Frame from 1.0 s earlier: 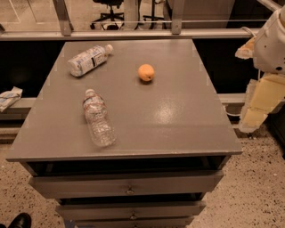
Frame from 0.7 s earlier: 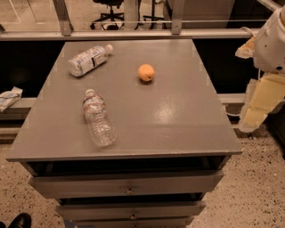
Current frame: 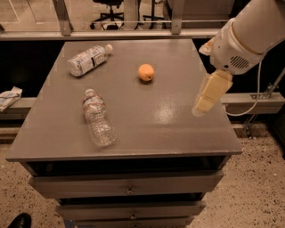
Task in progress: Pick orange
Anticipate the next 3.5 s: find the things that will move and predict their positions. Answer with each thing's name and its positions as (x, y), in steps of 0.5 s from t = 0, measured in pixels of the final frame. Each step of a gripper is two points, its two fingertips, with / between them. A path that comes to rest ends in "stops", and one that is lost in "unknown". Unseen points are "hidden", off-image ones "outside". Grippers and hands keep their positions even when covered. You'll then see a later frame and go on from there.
robot gripper: (196, 114)/(200, 50) (159, 102)/(170, 49) (130, 94)/(147, 47) (130, 88)/(148, 45) (138, 88)/(158, 49) (138, 88)/(157, 55) (141, 83)/(153, 62) (145, 79)/(151, 65)

